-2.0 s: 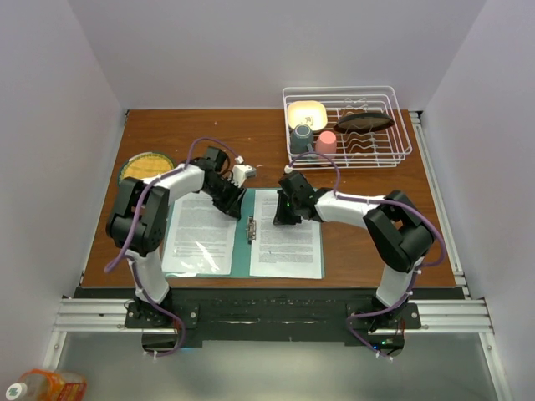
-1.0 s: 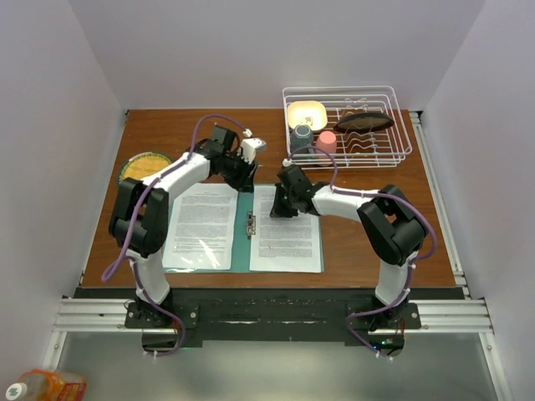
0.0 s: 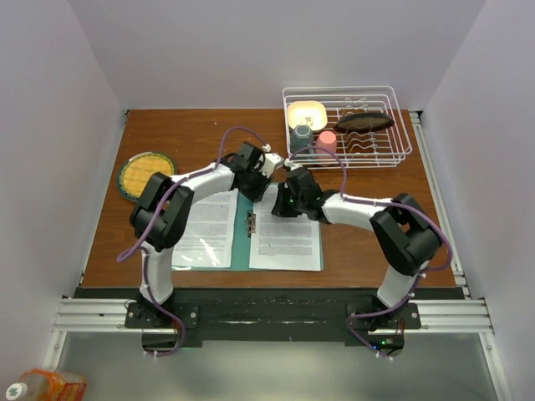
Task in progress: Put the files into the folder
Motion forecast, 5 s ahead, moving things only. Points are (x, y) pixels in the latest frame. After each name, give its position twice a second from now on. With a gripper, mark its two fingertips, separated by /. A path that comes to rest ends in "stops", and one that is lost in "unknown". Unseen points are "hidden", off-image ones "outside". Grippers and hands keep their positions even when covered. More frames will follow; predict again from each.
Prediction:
robot's right gripper: (273, 211)/(274, 211) (254, 214)/(254, 214) (247, 218)/(247, 218) (240, 213)/(240, 213) (240, 218)/(240, 218) (240, 220)/(240, 220) (243, 225)/(243, 225) (245, 228)/(245, 228) stops

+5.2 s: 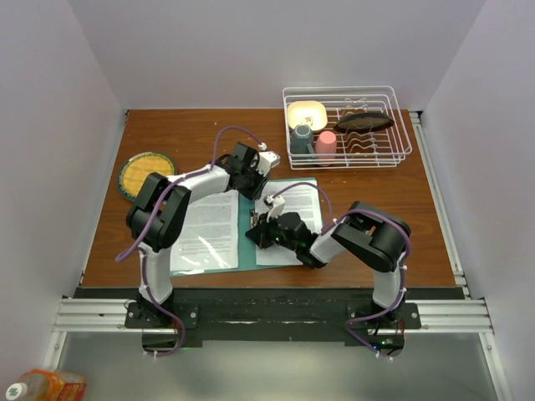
robot's right gripper: (247, 233)/(247, 233) (244, 234)/(244, 234) (241, 232)/(241, 232) (246, 233)/(246, 233) (242, 234)/(242, 234) (239, 231)/(239, 231) (246, 226)/(246, 226) (250, 207)/(250, 207) (254, 222)/(254, 222) (255, 224)/(255, 224) (254, 228)/(254, 228)

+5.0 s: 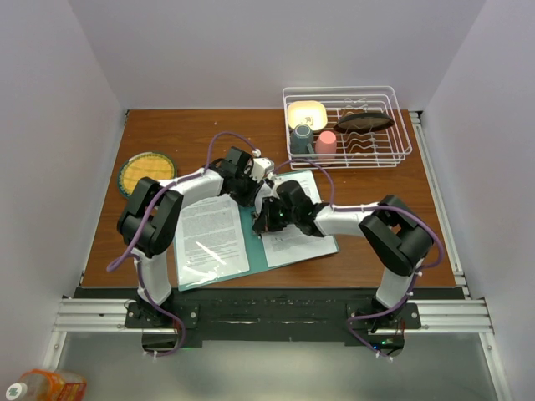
white printed sheets: (293, 218) (293, 220) (293, 220) (293, 220) (293, 220) (293, 220) (293, 220) (288, 222) (288, 223) (287, 225) (286, 229)

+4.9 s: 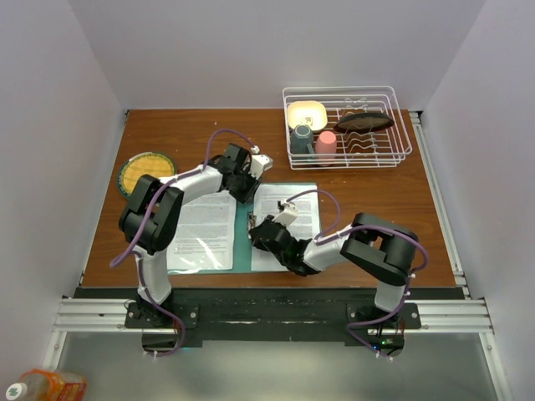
teal folder with metal clip: (242, 229) (241, 234) (240, 236) (253, 237) (271, 237) stops
white printed sheets: (286, 227) (284, 236) (284, 239) (296, 236) (312, 231) (317, 230) (317, 230) (317, 231) stops
robot's left gripper: (248, 198)/(252, 202) (249, 198)/(253, 202) (249, 199)/(253, 202) (251, 209)/(255, 213) (219, 185)/(224, 189) (207, 197)/(212, 200) (222, 210)/(226, 213) (221, 209)/(225, 212) (222, 208)/(226, 211) (200, 167)/(205, 171) (213, 184)/(218, 187)
robot's right gripper: (254, 237)/(254, 237) (252, 243)/(252, 243) (251, 246)/(251, 246) (252, 246)/(252, 246) (259, 243)/(271, 242) (263, 253)/(276, 243) (244, 286)/(252, 271) (240, 292)/(246, 277) (235, 286)/(239, 278) (237, 277)/(239, 275) (223, 297)/(232, 280)

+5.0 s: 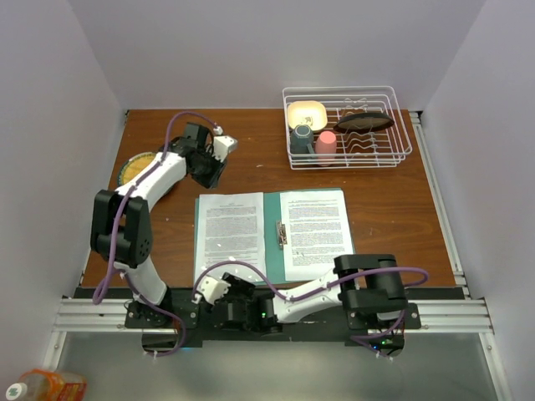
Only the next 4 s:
teal folder with metal clip: (274, 238) (274, 238) (273, 238) (274, 234) (274, 228) (300, 218) (298, 221) (299, 225) (300, 226)
robot's left gripper: (212, 183)/(216, 186) (222, 200)/(226, 204) (222, 199)/(225, 202) (130, 126)/(148, 129) (131, 137)/(149, 139) (138, 138)/(153, 140) (143, 142)/(157, 144) (174, 168)/(196, 176) (180, 175)/(203, 184)
robot's right gripper: (224, 297)/(233, 280) (218, 291)/(227, 275) (222, 281)/(222, 280) (220, 268)/(220, 268) (226, 263)/(226, 263) (297, 257)/(297, 257) (299, 264)/(316, 267) (300, 242)/(320, 244) (271, 200)/(301, 194)

